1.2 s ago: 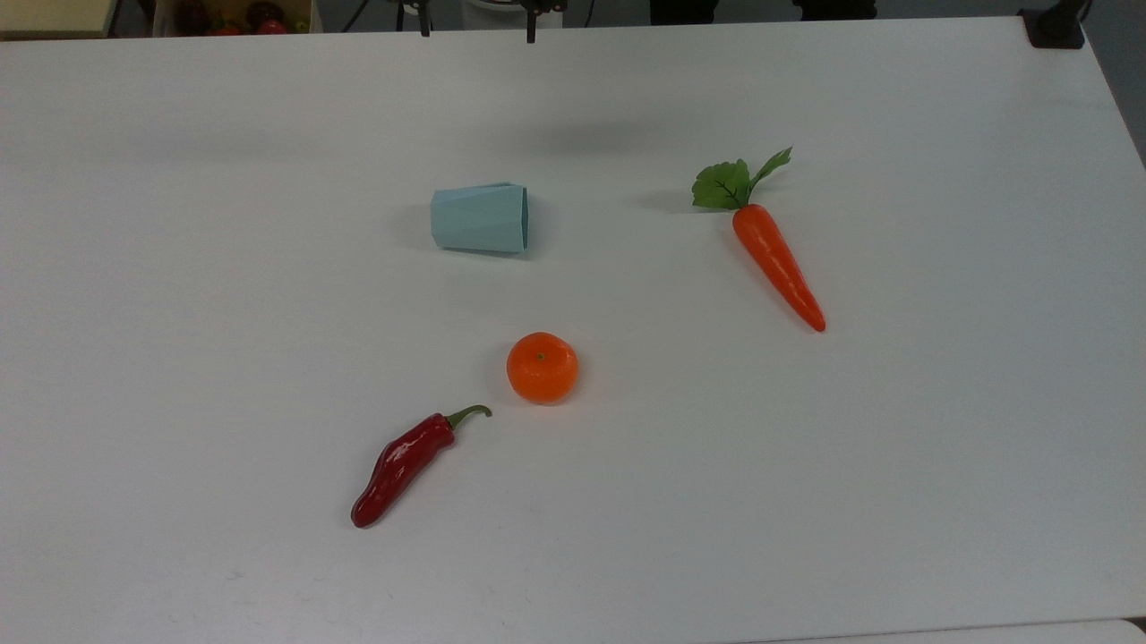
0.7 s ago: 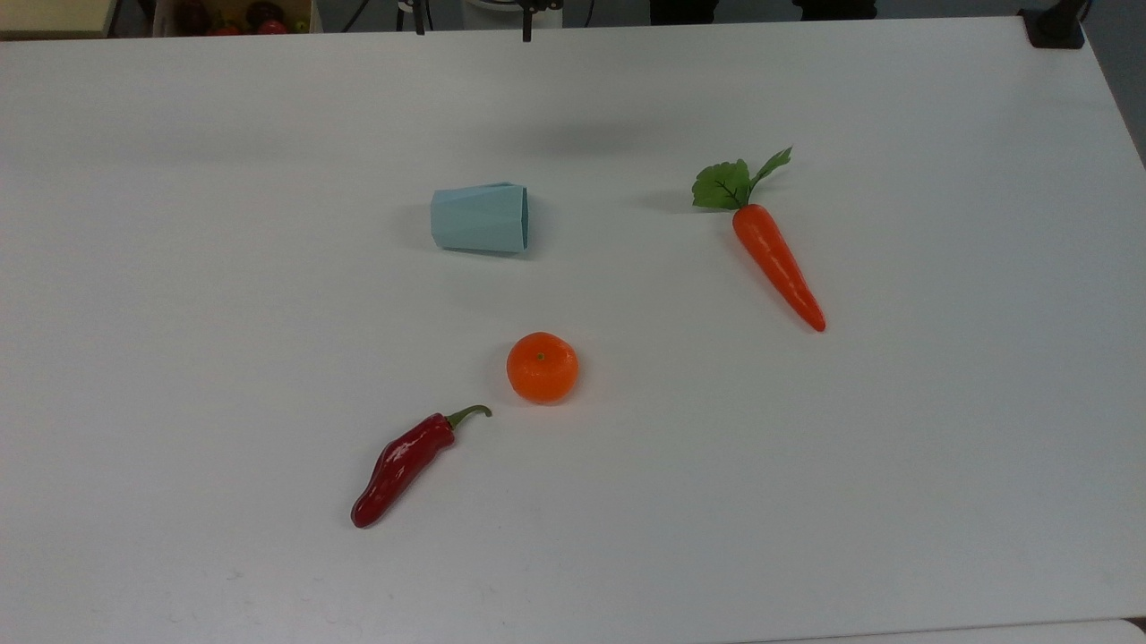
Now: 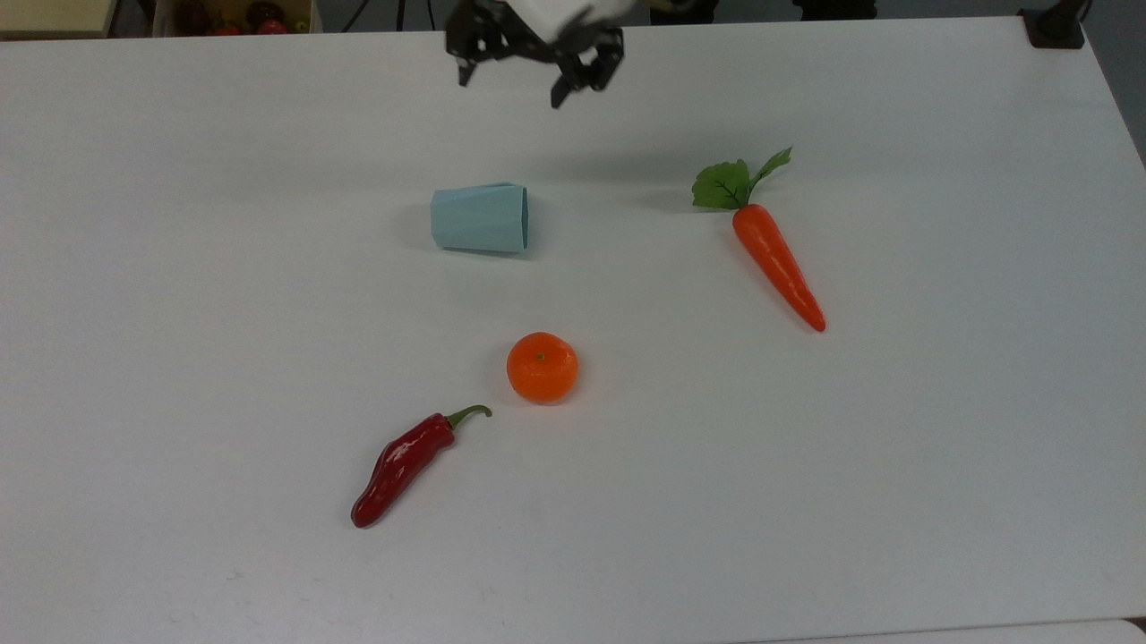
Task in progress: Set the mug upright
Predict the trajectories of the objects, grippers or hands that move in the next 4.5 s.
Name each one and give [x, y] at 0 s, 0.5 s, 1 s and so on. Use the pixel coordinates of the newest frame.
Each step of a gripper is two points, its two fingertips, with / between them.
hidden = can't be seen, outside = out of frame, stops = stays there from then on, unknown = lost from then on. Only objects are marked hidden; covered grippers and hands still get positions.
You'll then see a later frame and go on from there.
light blue hexagonal mug: [480, 218] [480, 218] [480, 218] [469, 209] [476, 200] [544, 214] [552, 219] stops
black two-finger robot gripper: [462, 84]/[555, 106] [488, 151]/[556, 180] [474, 191]/[510, 210] [447, 194]/[460, 202] [445, 189]/[457, 197] [512, 220]/[524, 222] [513, 236]/[541, 227] [488, 236]/[548, 219] [435, 164]/[532, 154] [394, 73]/[503, 73]

